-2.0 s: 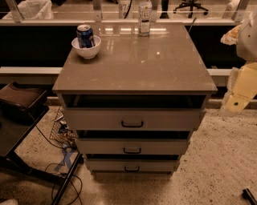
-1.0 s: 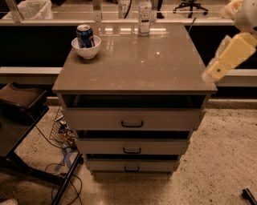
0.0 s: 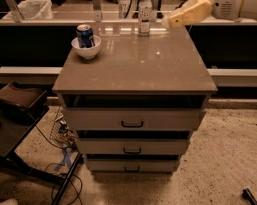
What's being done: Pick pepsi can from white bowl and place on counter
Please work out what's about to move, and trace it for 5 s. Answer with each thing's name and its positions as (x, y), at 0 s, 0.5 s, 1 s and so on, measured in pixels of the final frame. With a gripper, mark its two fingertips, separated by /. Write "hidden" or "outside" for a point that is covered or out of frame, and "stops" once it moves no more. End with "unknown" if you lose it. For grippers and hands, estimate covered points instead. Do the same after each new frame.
robot gripper: (165, 22)/(187, 0) (157, 20)/(178, 0) (148, 18)/(168, 0) (130, 24)/(150, 2) (111, 31)/(132, 5) (97, 35)/(119, 6) (93, 35)/(117, 7) (87, 36)/(111, 9) (82, 36)/(103, 13) (77, 37)/(94, 18) (76, 35)/(85, 24)

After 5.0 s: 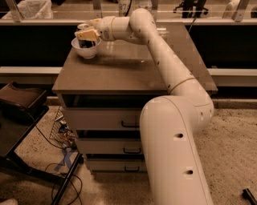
blue pepsi can: (86, 38) (85, 38) (86, 34) (92, 27) (105, 17) (118, 25) (132, 34) (137, 43) (138, 49) (137, 52) (136, 54)
robot gripper: (76, 35)/(85, 24) (75, 35)/(83, 24) (76, 30)/(84, 19) (81, 23)/(90, 11) (94, 11)/(105, 0) (107, 19)/(120, 7) (120, 27)/(134, 14) (125, 37)/(140, 24) (126, 42)/(141, 31) (126, 45)/(141, 35) (125, 47)/(140, 36)

